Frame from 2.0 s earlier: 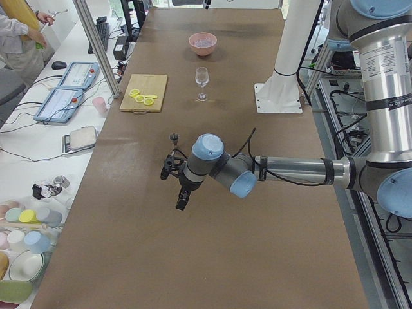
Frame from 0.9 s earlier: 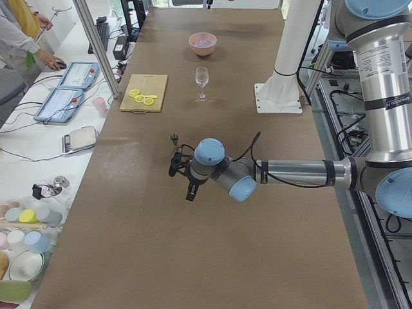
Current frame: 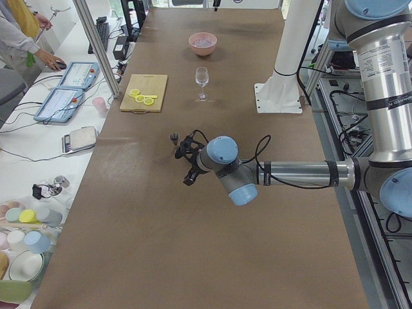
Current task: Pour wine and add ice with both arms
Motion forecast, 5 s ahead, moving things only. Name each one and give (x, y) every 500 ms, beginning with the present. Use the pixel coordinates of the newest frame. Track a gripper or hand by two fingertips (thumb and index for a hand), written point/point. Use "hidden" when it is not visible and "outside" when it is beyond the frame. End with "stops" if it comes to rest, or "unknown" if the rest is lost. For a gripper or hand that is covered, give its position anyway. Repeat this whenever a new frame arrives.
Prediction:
hand on the left: (57, 66)/(65, 63) (43, 57)/(45, 59) (33, 50)/(31, 56) (34, 50)/(31, 57) (34, 46)/(32, 52) (34, 41)/(33, 47) (34, 37)/(34, 43) (42, 44)/(42, 49) (43, 47)/(44, 53) (44, 50)/(46, 55) (42, 43)/(45, 47)
hand on the right: (50, 23)/(50, 28) (54, 24)/(54, 29) (57, 25)/(57, 31) (58, 25)/(58, 30) (55, 17)/(54, 23) (51, 10)/(50, 16) (48, 2)/(47, 9) (59, 20)/(60, 29) (63, 28)/(65, 35) (66, 35)/(69, 40) (57, 33)/(60, 38)
robot's left gripper: (186, 179)/(197, 162) (177, 158)/(192, 144) (162, 139)/(175, 125) (168, 138)/(181, 127) (169, 142)/(183, 134) (171, 144)/(184, 134) (174, 146)/(185, 134) (171, 146)/(183, 135) (171, 147)/(181, 135) (175, 146)/(185, 135) (173, 144)/(183, 132)

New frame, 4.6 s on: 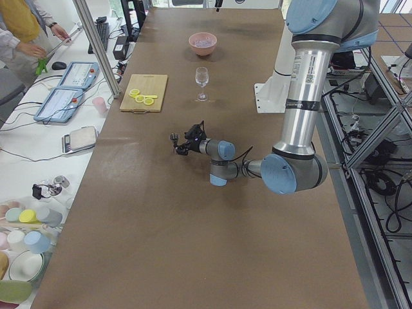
steel jigger: (175, 144) (175, 144) (175, 144) (175, 144) (175, 143) (174, 131) (174, 119) (174, 107) (180, 92) (185, 84) (190, 84)
hand on the left: (44, 50)/(46, 55) (42, 42)/(45, 46) (41, 33)/(44, 37) (41, 34)/(44, 37) (42, 37)/(44, 41) (42, 36)/(45, 40) (42, 35)/(46, 39) (42, 34)/(46, 38) (39, 32)/(42, 36) (37, 30)/(40, 34) (38, 28)/(41, 32)
hand on the right: (66, 35)/(70, 41) (56, 32)/(59, 38) (45, 29)/(48, 35) (41, 30)/(44, 35) (40, 32)/(42, 37) (41, 32)/(44, 36) (42, 31)/(45, 35) (42, 30)/(45, 34) (39, 26)/(42, 31) (39, 23)/(41, 29) (42, 23)/(45, 28)
robot's left gripper: (175, 146)/(185, 134) (173, 144)/(183, 132) (169, 146)/(179, 134) (168, 147)/(177, 136) (167, 147)/(175, 137) (169, 143)/(172, 140) (169, 133)/(171, 129) (171, 109)/(173, 106) (176, 90)/(179, 88) (185, 85)/(188, 83) (188, 85)/(191, 84)

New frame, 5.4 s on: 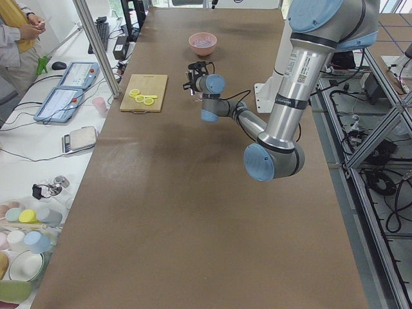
steel jigger: (191, 83) (189, 77) (187, 71) (189, 71) (191, 70) (192, 70) (191, 69) (190, 69) (189, 68) (191, 66) (192, 69)
hand on the left: (38, 27)/(42, 31) (36, 24)/(40, 28) (35, 21)/(38, 24) (36, 22)/(39, 27) (36, 24)/(40, 29) (37, 26)/(40, 31) (39, 27)/(42, 31) (41, 27)/(44, 31) (43, 28)/(47, 32) (62, 72)/(67, 71) (66, 71)/(71, 70)
robot's left gripper: (187, 85)/(191, 84) (187, 78)/(190, 78) (183, 73)/(186, 74) (188, 74)/(190, 75) (189, 72)/(192, 74) (188, 71)/(191, 73) (185, 69)/(188, 72) (184, 68)/(185, 71) (184, 68)/(185, 71) (187, 65)/(188, 68) (188, 63)/(191, 65)

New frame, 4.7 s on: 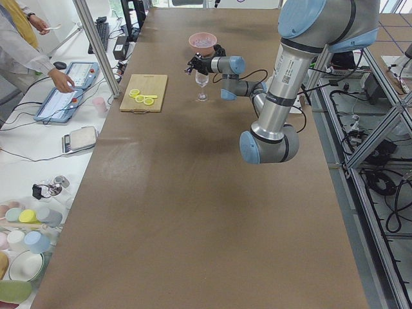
steel jigger: (192, 65) (192, 72) (191, 79) (190, 99) (187, 125) (183, 146) (178, 160) stops
hand on the left: (70, 89)/(75, 86) (63, 60)/(69, 60) (57, 31)/(63, 34) outside outside outside outside outside outside outside outside
hand on the right: (47, 28)/(48, 32) (43, 16)/(42, 20) (39, 5)/(37, 8) outside outside outside outside outside outside outside outside
robot's left gripper: (188, 64)/(190, 67) (188, 64)/(191, 66) (187, 77)/(190, 77) (181, 99)/(184, 99) (181, 127)/(184, 125) (179, 155)/(181, 151) (174, 165)/(175, 161) (172, 166)/(173, 163) (173, 167)/(174, 164) stops

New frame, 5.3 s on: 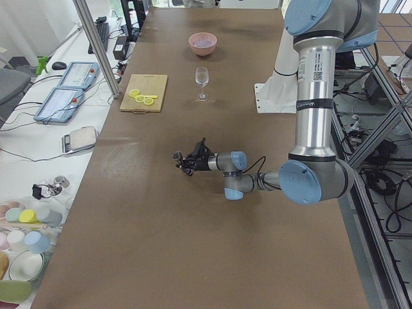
robot's left gripper: (177, 166)/(178, 163) (177, 168)/(180, 162) (179, 174)/(185, 160) (187, 180)/(194, 165) (197, 180)/(205, 165) (184, 181)/(192, 163) (173, 183)/(178, 163) (166, 182)/(166, 161) (150, 183)/(153, 163) (145, 183)/(148, 162) (143, 180)/(147, 160)
robot's right gripper: (217, 9)/(217, 5) (217, 9)/(217, 5) (217, 9)/(217, 5) (217, 9)/(217, 5) (217, 8)/(216, 5) (213, 9)/(212, 6) (205, 15)/(203, 11) (197, 27)/(195, 23) (199, 40)/(197, 35) (203, 45)/(201, 40) (204, 47)/(202, 42)

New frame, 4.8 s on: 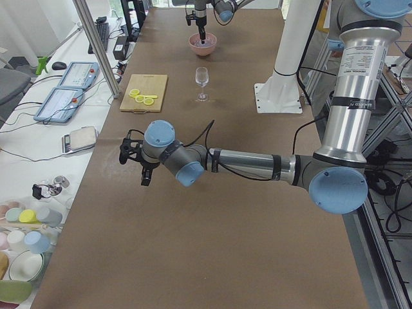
clear ice cube: (203, 42) (203, 42) (203, 41) (200, 43) (194, 48) (193, 55) (195, 64) (197, 69) (199, 70) (201, 74) (202, 82)
robot's right gripper: (203, 46)/(202, 42) (204, 47)/(203, 44) (205, 46)/(204, 44) (199, 43)/(198, 41) (193, 48)/(193, 46) (188, 60)/(189, 59) (194, 69)/(194, 67) (196, 71)/(197, 69) (199, 72)/(199, 70) (200, 71)/(201, 66) (196, 51)/(196, 45)

